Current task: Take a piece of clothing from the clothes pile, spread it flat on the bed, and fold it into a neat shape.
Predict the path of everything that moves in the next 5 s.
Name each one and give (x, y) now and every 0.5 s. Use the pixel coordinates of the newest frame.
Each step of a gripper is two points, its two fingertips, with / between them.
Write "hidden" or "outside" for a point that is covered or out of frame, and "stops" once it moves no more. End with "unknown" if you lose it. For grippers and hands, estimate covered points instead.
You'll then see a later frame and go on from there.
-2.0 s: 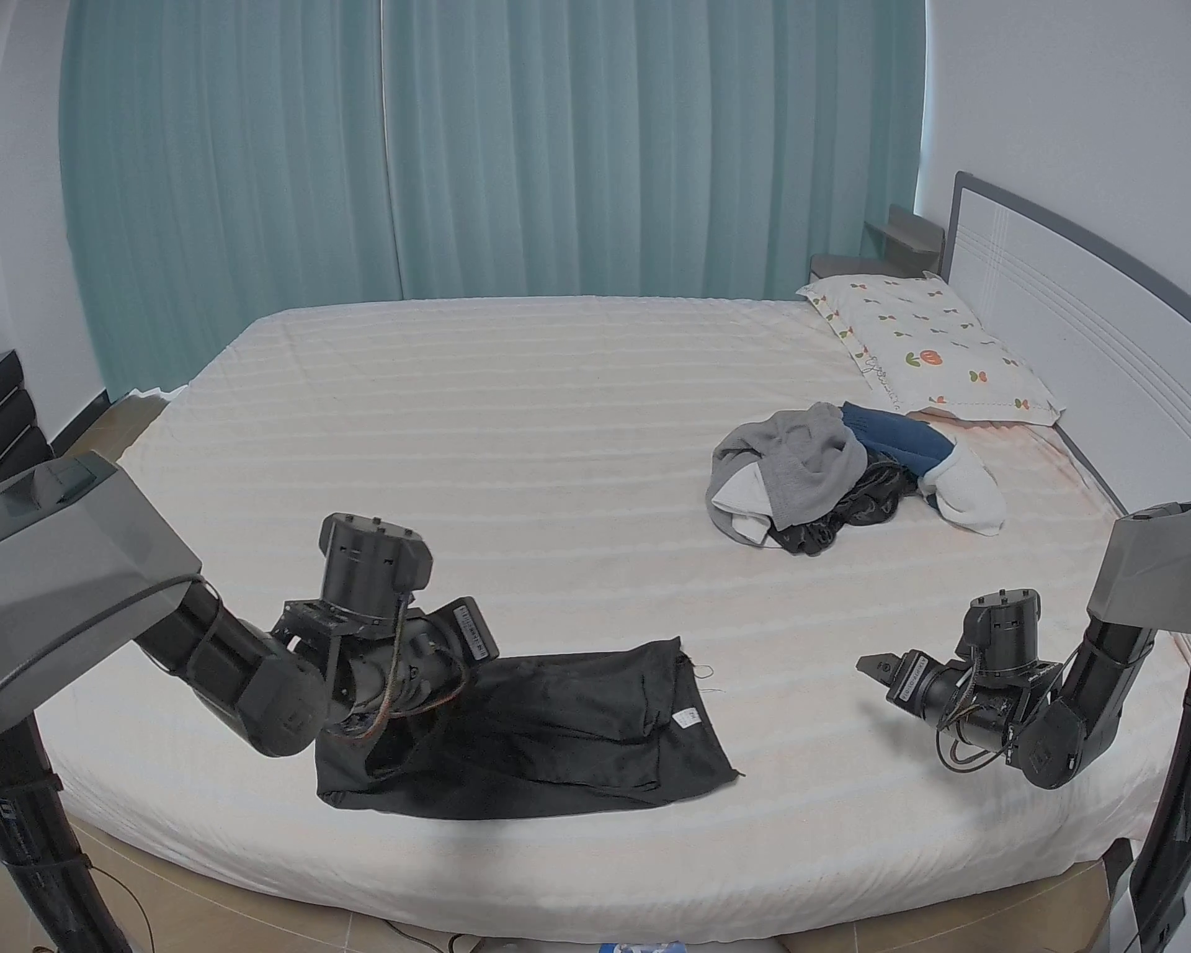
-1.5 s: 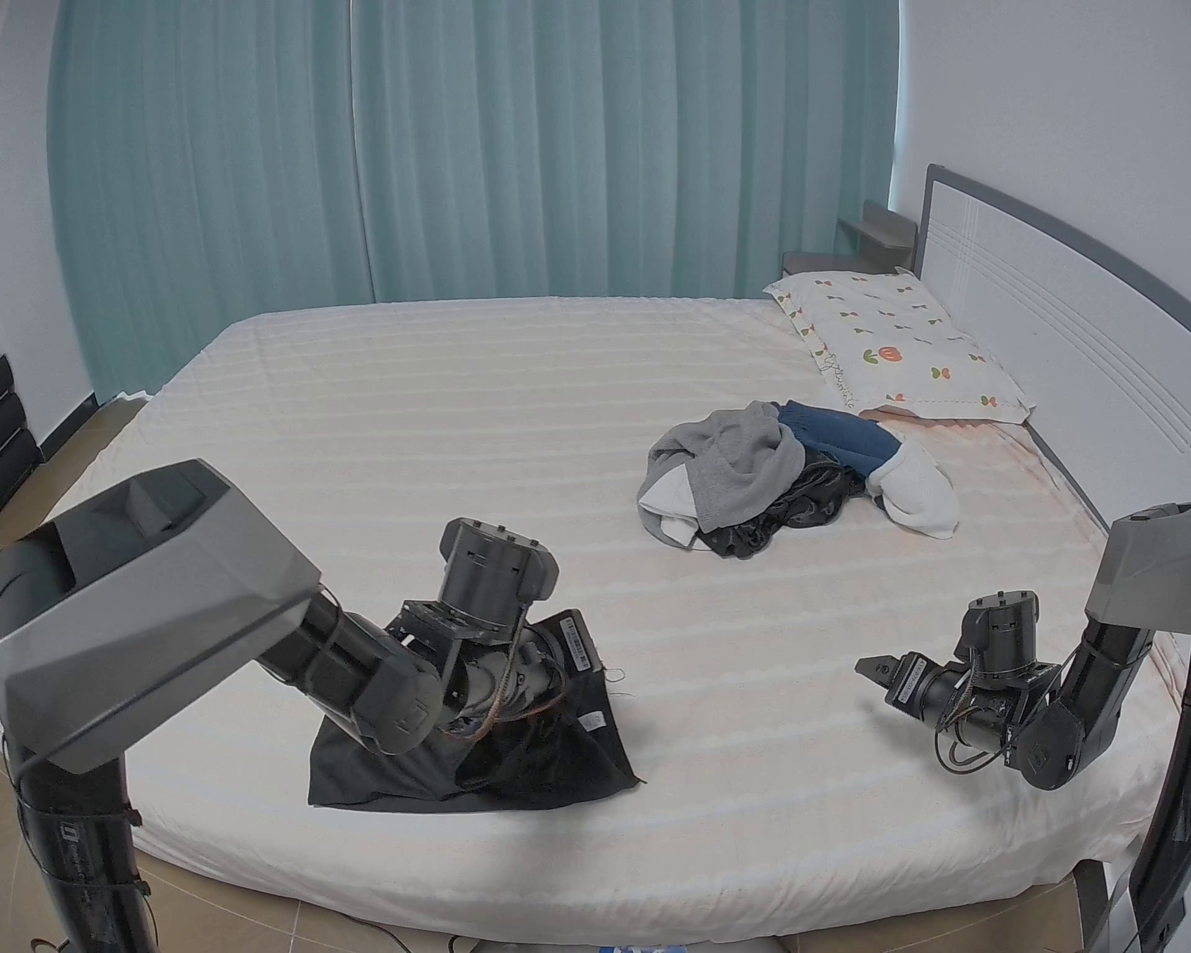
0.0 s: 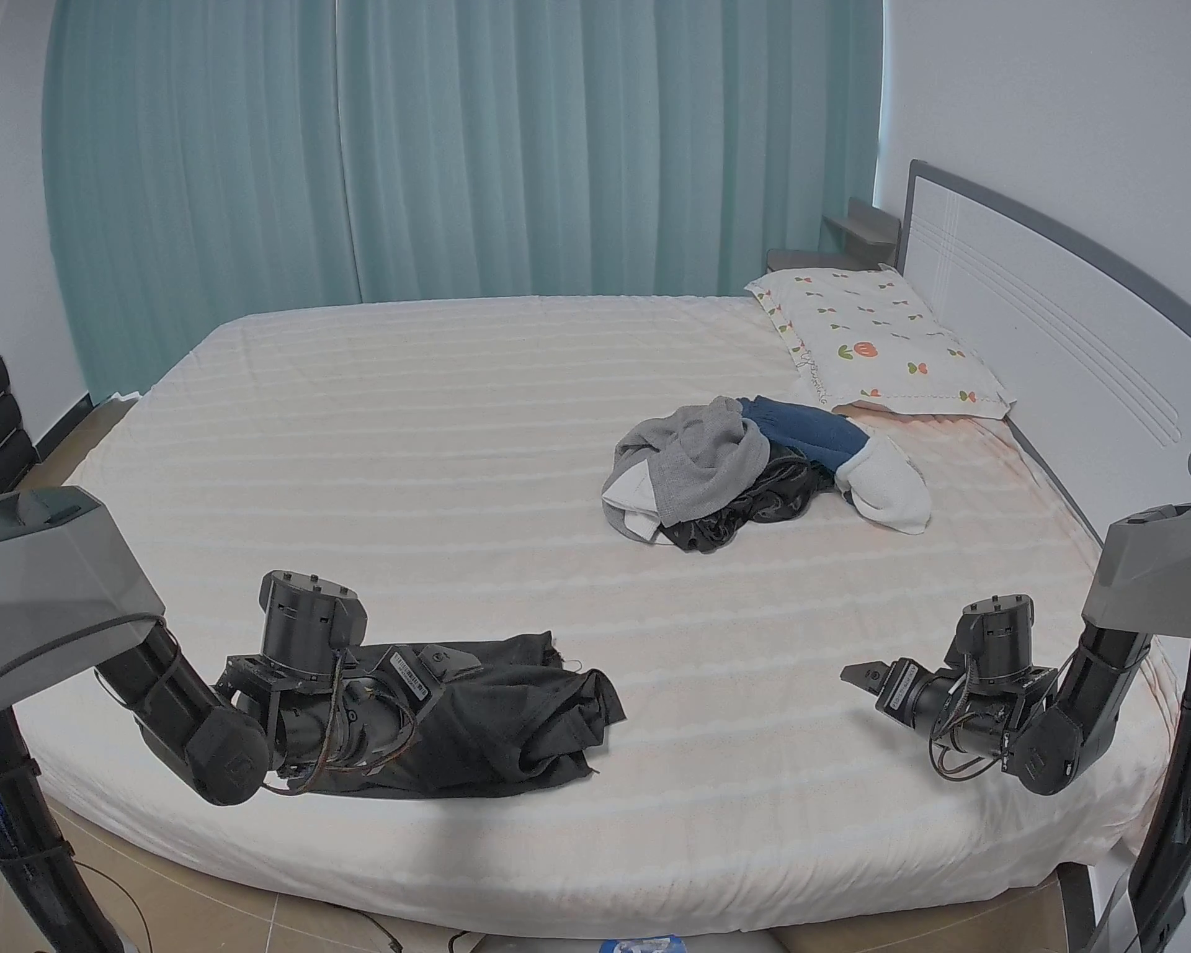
black trousers: (454, 717) (456, 694) (466, 689) (519, 691) (590, 696) (652, 701) (689, 704) (689, 704) (692, 704) (705, 705) (709, 707)
robot's left gripper: (418, 730)/(475, 663) (394, 707)/(444, 635) (365, 687)/(402, 608) (355, 676)/(386, 595) (354, 674)/(383, 595) (354, 682)/(383, 605) stops
robot's right gripper: (849, 664)/(907, 702) (833, 655)/(890, 695) (789, 638)/(843, 678) (766, 634)/(820, 672) (702, 626)/(763, 659) (713, 654)/(773, 684) (761, 675)/(822, 701) (763, 692)/(803, 707) (812, 711)/(816, 712) (848, 724)/(854, 724) (821, 650)/(880, 674)

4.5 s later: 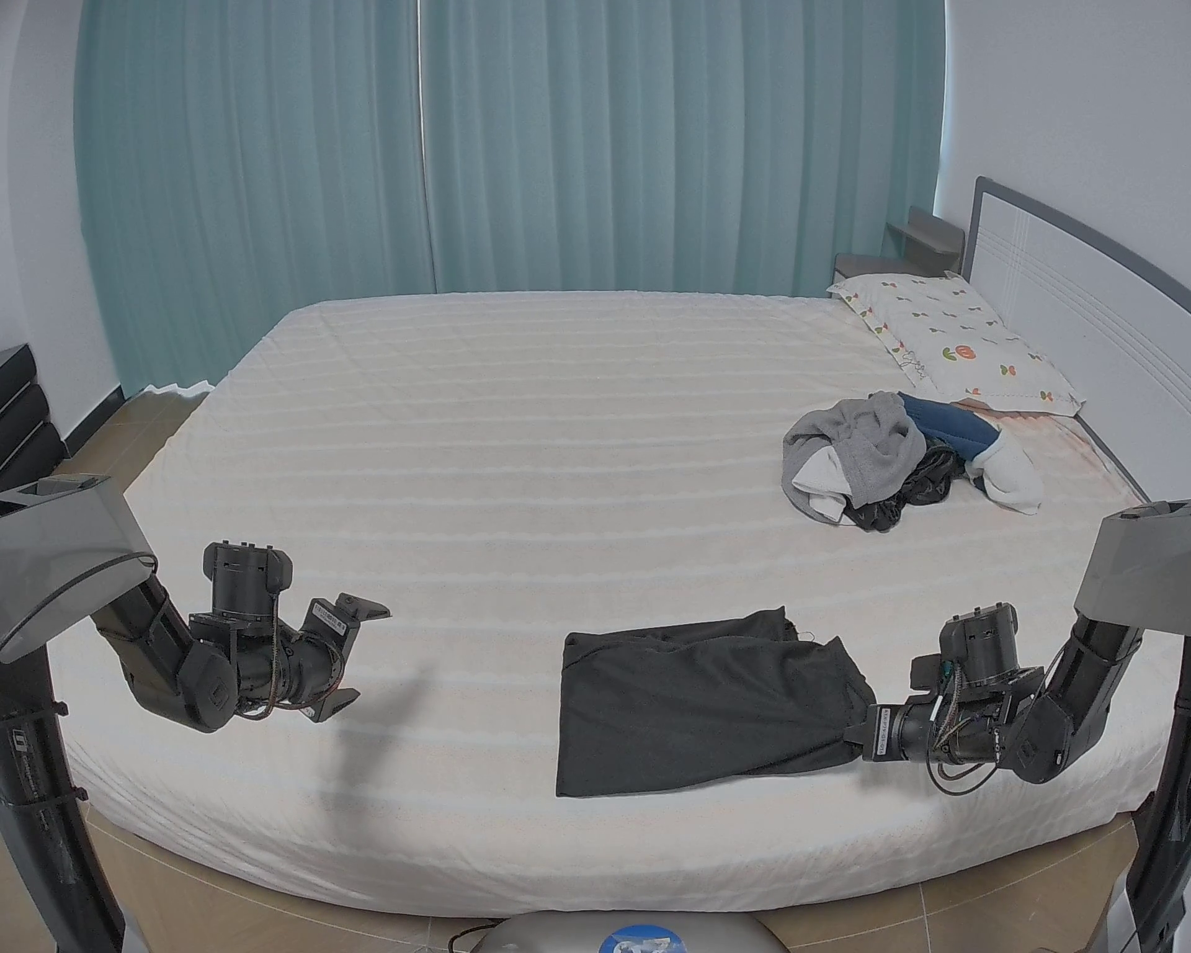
robot's right gripper: (848, 724)/(854, 724) (821, 650)/(880, 674) (804, 620)/(859, 648) (815, 631)/(829, 639) (846, 578)/(848, 580) (826, 575)/(857, 601) (835, 638)/(878, 663) (836, 681)/(868, 692) (862, 707)/(865, 708) (867, 691)/(883, 695) (853, 614)/(893, 646)

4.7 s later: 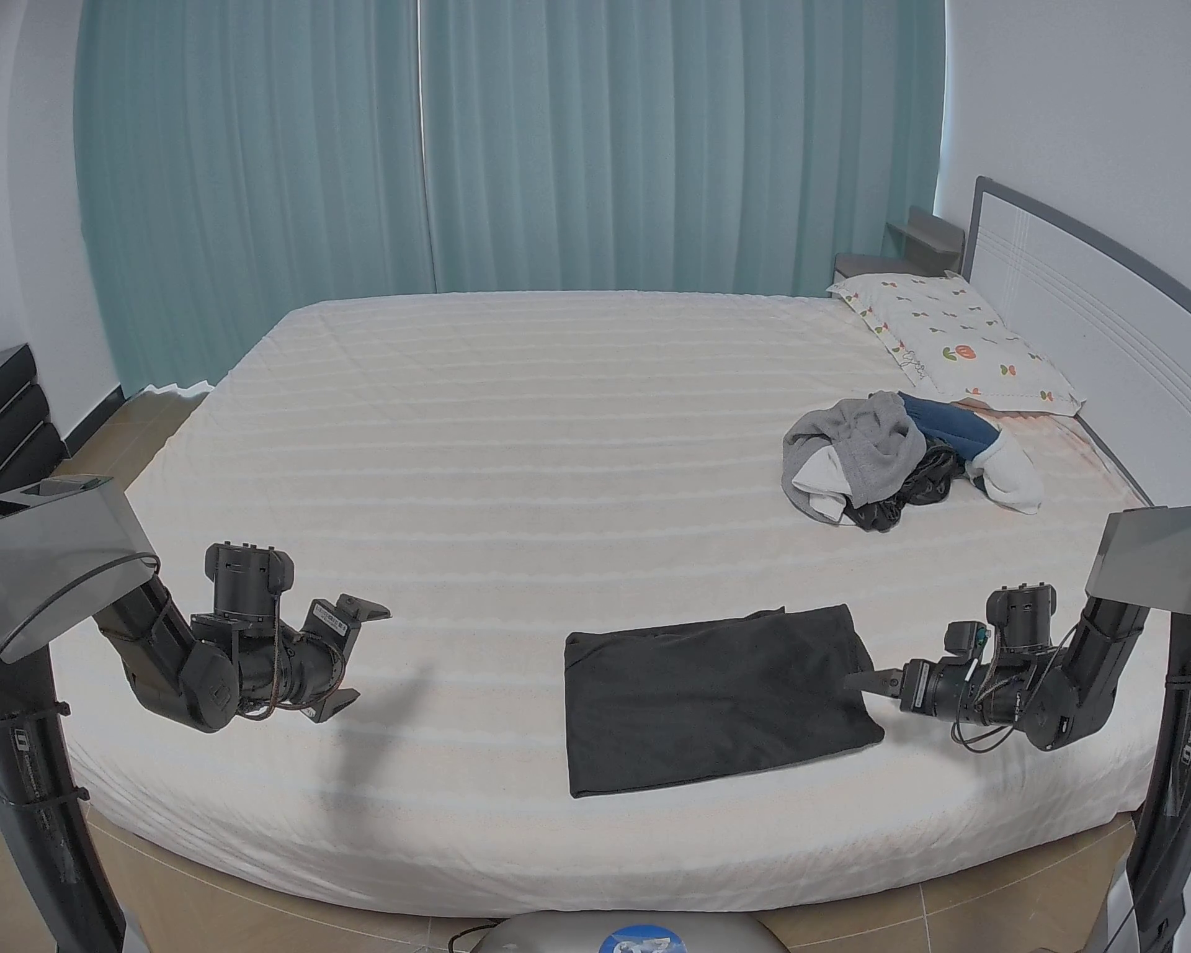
black trousers: (718, 700) (720, 715) (721, 720) (722, 726) (722, 726) (722, 726) (717, 689) (717, 683) (651, 685) (623, 696) (623, 696)
robot's left gripper: (358, 689)/(387, 613) (358, 686)/(387, 609) (358, 687)/(388, 611) (358, 688)/(388, 612) (358, 688)/(388, 612) (364, 690)/(395, 614) (383, 698)/(417, 622) (412, 703)/(450, 628) (428, 700)/(468, 624) (443, 681)/(502, 617) (455, 695)/(523, 661)
robot's right gripper: (852, 672)/(898, 685) (841, 605)/(883, 637) (834, 620)/(847, 630) (849, 619)/(851, 621) (837, 609)/(866, 632) (861, 585)/(905, 621) (886, 581)/(934, 622) (927, 608)/(959, 664) (915, 638)/(949, 691) stops

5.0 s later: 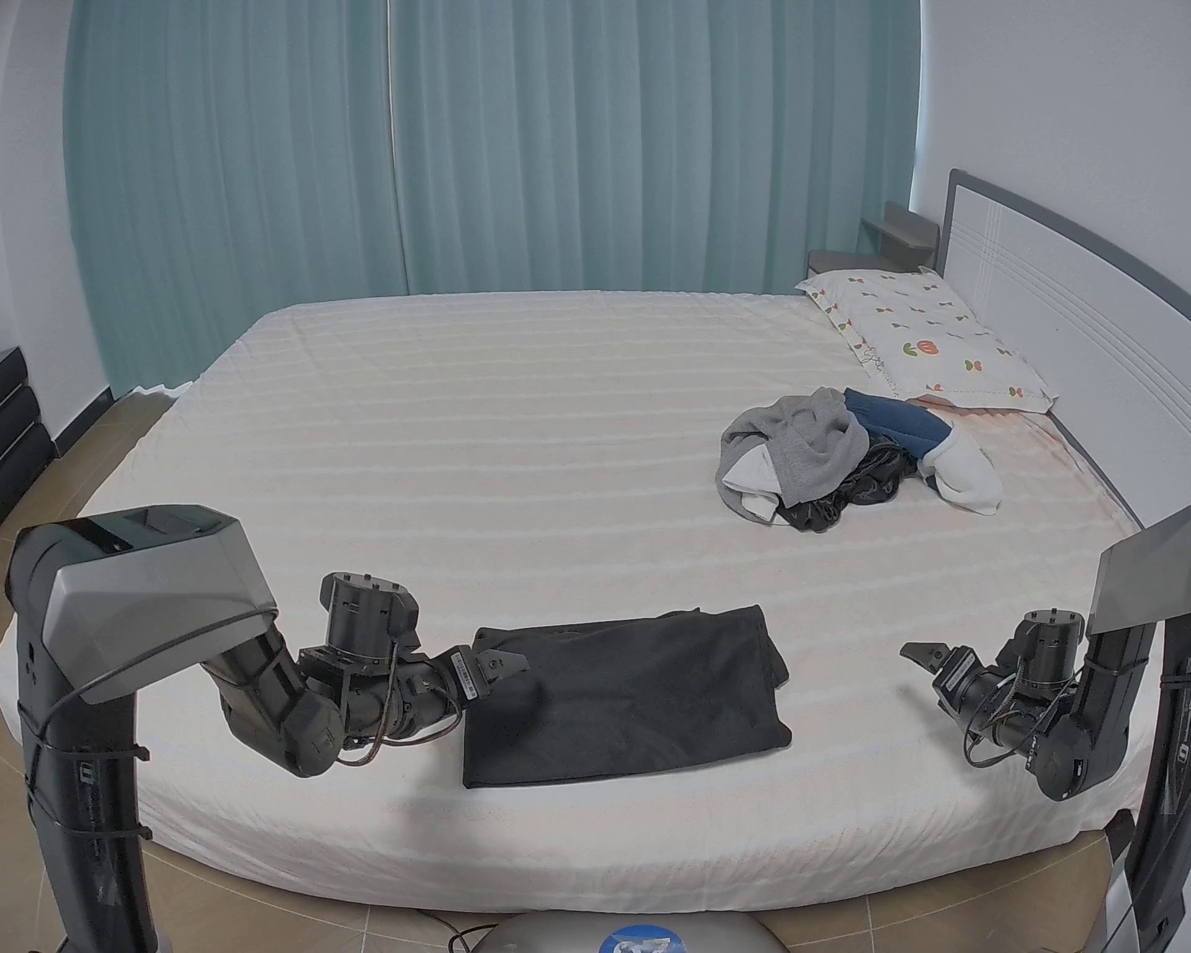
black trousers: (623, 696) (623, 696) (623, 696) (623, 696) (623, 696) (620, 696) (622, 696) (623, 702) (616, 708) (613, 712) (611, 717)
robot's left gripper: (455, 695)/(523, 661) (467, 705)/(533, 678) (470, 712)/(536, 686) (471, 713)/(536, 686) (499, 701)/(503, 699) (491, 691)/(496, 689) (490, 684)/(494, 682) (482, 688)/(487, 686) (471, 691)/(476, 688) stops

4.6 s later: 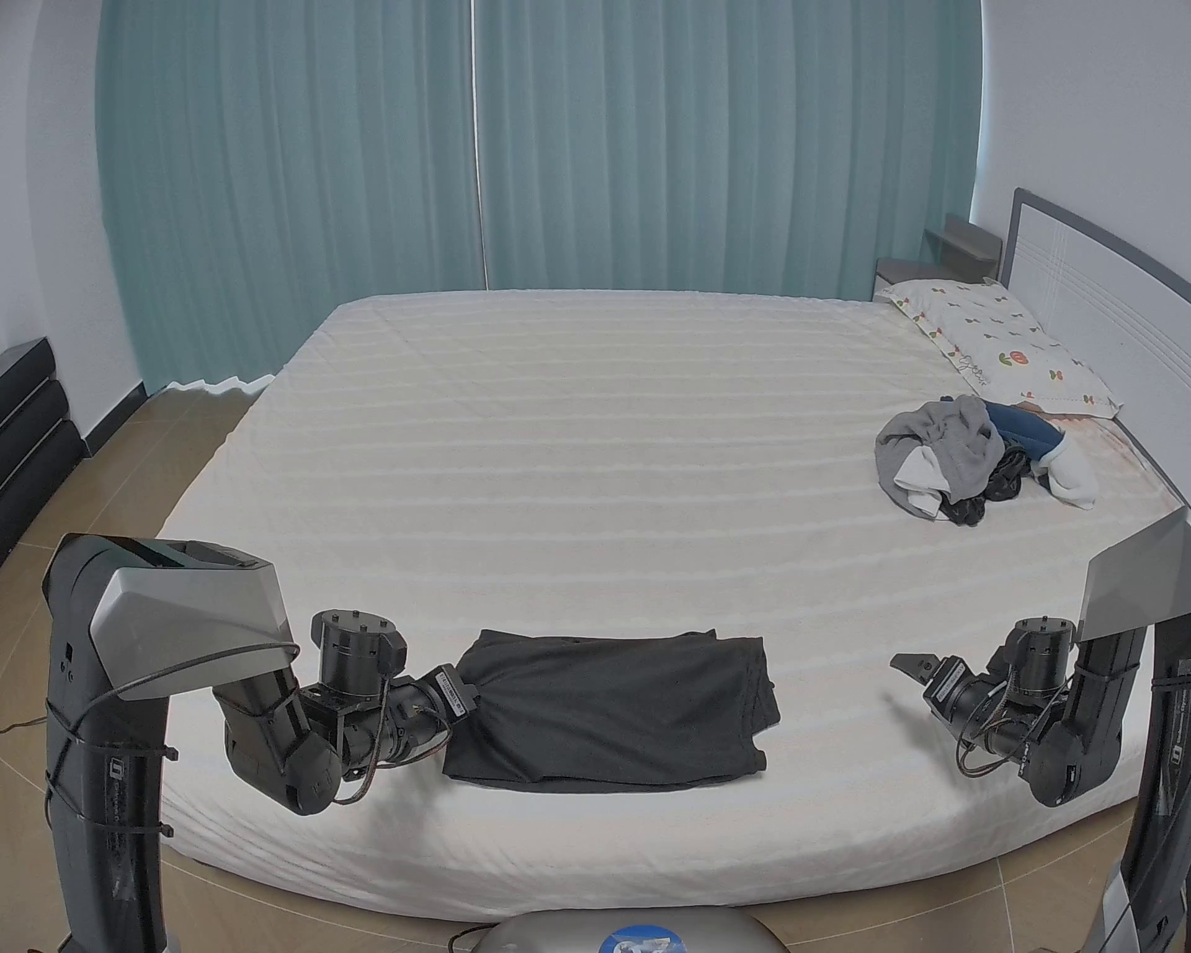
robot's left gripper: (467, 691)/(471, 688) (466, 694)/(471, 691) (449, 710)/(489, 686) (412, 687)/(473, 646) (368, 576)/(445, 548) (234, 466)/(322, 436) (72, 531)/(162, 543) outside/(41, 677) outside outside (35, 776)/(116, 818)
robot's right gripper: (899, 653)/(936, 701) (898, 653)/(936, 701) (898, 653)/(936, 701) (904, 647)/(945, 693) (936, 593)/(990, 627) (1023, 515)/(1086, 533) (1108, 589)/(1173, 569) (1138, 730)/outside outside (1162, 781)/outside (1110, 814)/(1182, 744)

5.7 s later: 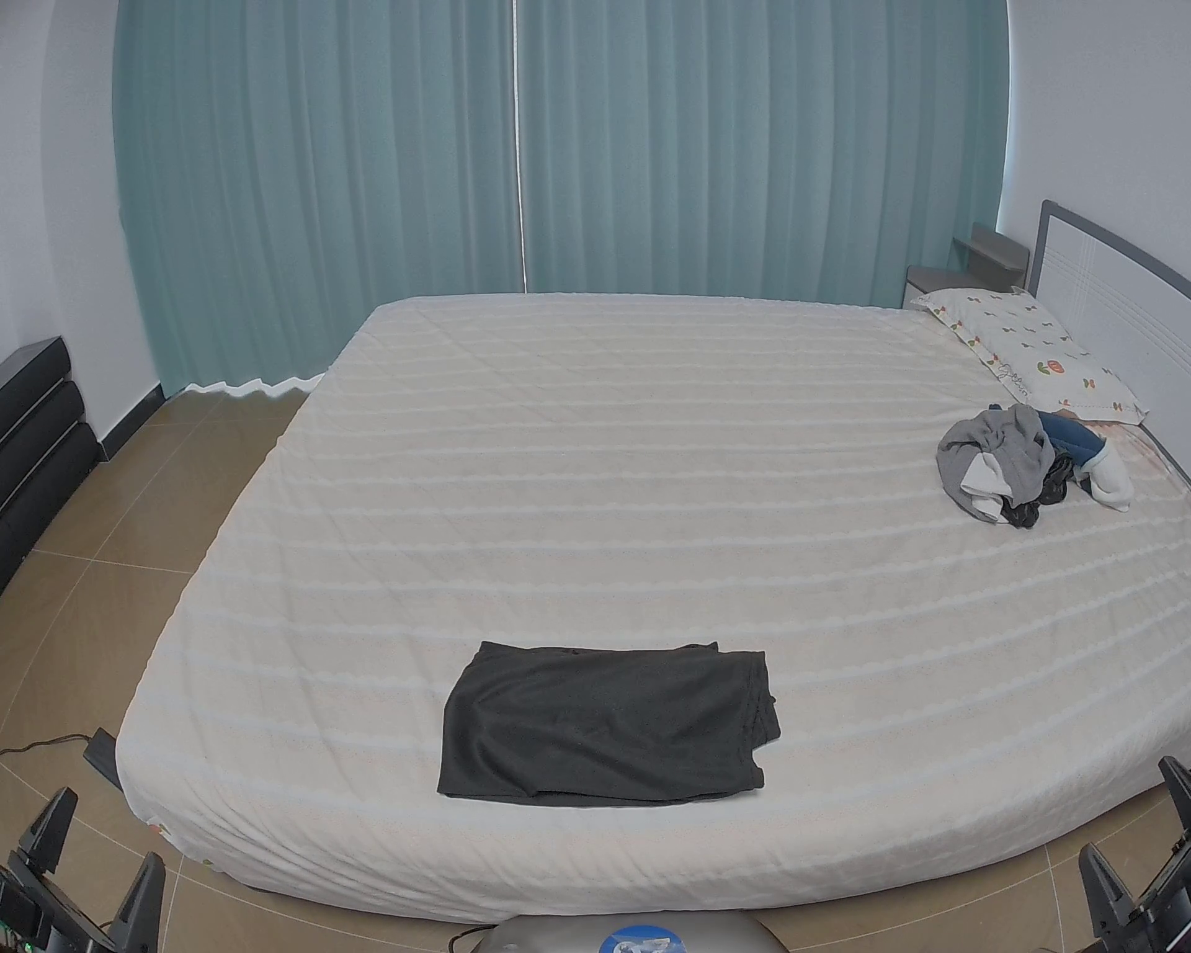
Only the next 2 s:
robot's right gripper: (1095, 836)/(1167, 755) (1109, 811)/(1182, 754) (1100, 823)/(1171, 761) (1110, 809)/(1177, 760) (1112, 808)/(1176, 760)

